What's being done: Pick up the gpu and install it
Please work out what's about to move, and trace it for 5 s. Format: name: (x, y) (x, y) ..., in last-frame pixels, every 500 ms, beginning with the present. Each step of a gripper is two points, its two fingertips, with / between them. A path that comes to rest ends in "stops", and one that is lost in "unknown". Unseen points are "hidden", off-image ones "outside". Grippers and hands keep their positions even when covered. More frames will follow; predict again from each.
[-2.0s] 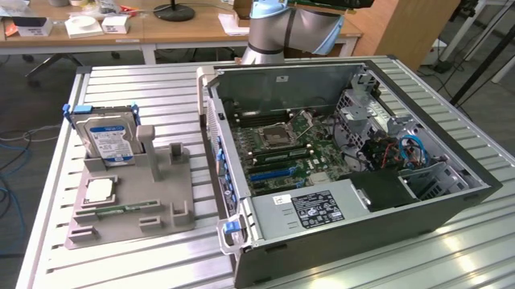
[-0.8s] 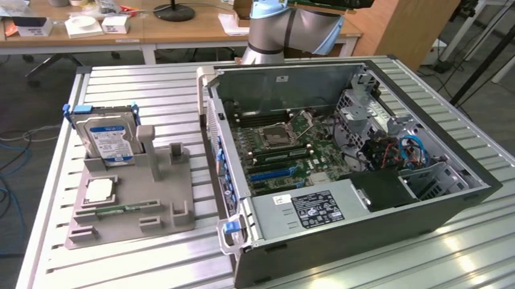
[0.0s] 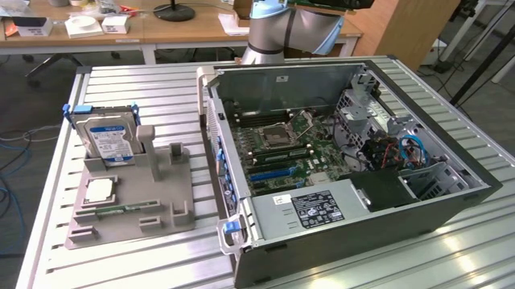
green and black graphics card: (314, 0) (313, 0) (313, 0) (313, 0) (312, 0) (312, 3) (311, 5) (310, 8) (310, 11) (309, 14) (308, 17)
gripper: outside outside outside outside outside outside outside/(321, 4) (318, 3)/(320, 8) (318, 3)/(320, 8) (317, 7)/(319, 12) (316, 12)/(318, 17)

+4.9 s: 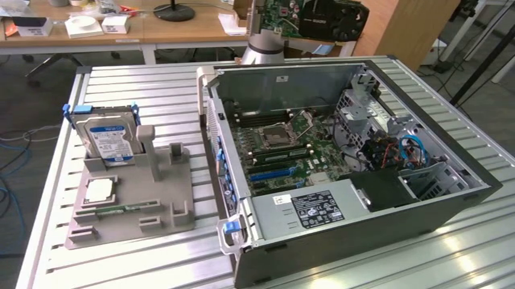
green and black graphics card: (308, 16) (308, 18) (307, 21) (306, 23) (306, 24) (305, 25) (304, 28) (302, 33) (301, 37) (300, 39) (300, 41)
gripper: (316, 11)/(318, 16) (315, 14)/(317, 19) (315, 15)/(317, 20) (315, 18)/(316, 23) (314, 19)/(316, 24) (314, 20)/(316, 25) (313, 24)/(315, 29) (312, 28)/(313, 34) (311, 33)/(312, 38) stops

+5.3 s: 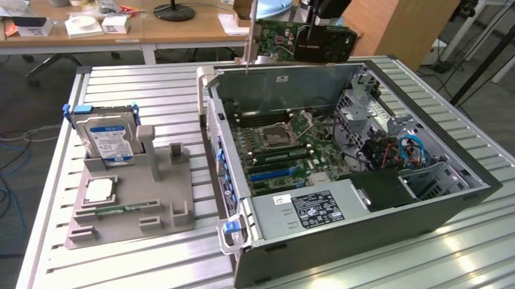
green and black graphics card: (299, 42) (299, 44) (298, 47) (297, 49) (296, 52) (295, 54) (294, 58) (293, 61) (292, 65) (291, 68) (291, 72)
gripper: (309, 37)/(312, 42) (309, 38)/(312, 43) (308, 41)/(311, 47) (307, 46)/(310, 52) (306, 48)/(309, 53) (306, 49)/(309, 54) (305, 53)/(308, 59) (303, 58)/(307, 63) (303, 60)/(306, 65) (302, 63)/(305, 69) (300, 68)/(304, 74)

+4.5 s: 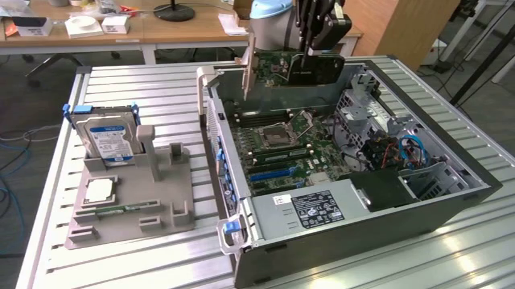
green and black graphics card: (291, 68) (291, 72) (290, 76) (289, 78) (288, 80) (287, 85) (286, 90) (285, 95) (285, 98) stops
gripper: (302, 63)/(305, 69) (300, 68)/(304, 74) (300, 71)/(303, 77) (300, 71)/(303, 77) (299, 75)/(302, 81) (298, 79)/(301, 85) (297, 84)/(300, 90) (295, 88)/(299, 94) (295, 91)/(298, 97) stops

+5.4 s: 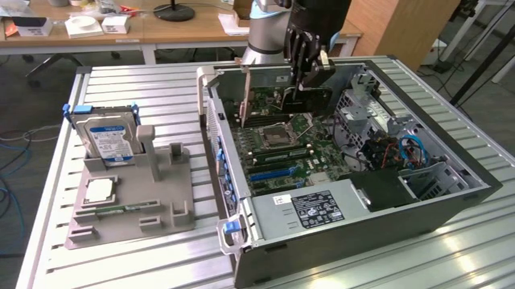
green and black graphics card: (284, 101) (284, 104) (283, 107) (282, 109) (281, 112) (281, 114) (280, 117) (280, 119) (279, 122) stops
gripper: (294, 94)/(297, 100) (294, 96)/(297, 102) (293, 99)/(296, 105) (292, 102)/(295, 108) (291, 105)/(294, 111) (291, 107)/(294, 113) (290, 110)/(293, 116) (290, 112)/(292, 118) (289, 115)/(292, 121) (288, 117)/(291, 123) (288, 119)/(291, 125)

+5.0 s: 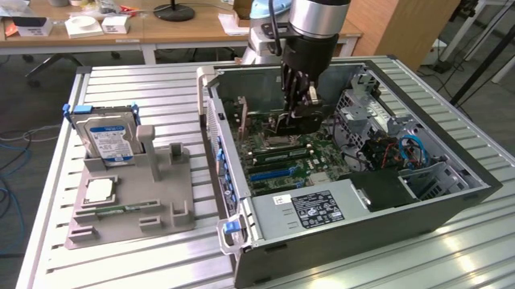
green and black graphics card: (278, 125) (278, 127) (278, 129) (278, 130) (279, 130) (280, 132) (280, 134) (281, 135) stops
gripper: (288, 119)/(291, 125) (287, 121)/(290, 127) (287, 123)/(290, 128) (287, 123)/(290, 129) (288, 124)/(290, 130) (288, 126)/(291, 132) (289, 128)/(292, 134) (290, 131)/(293, 137) stops

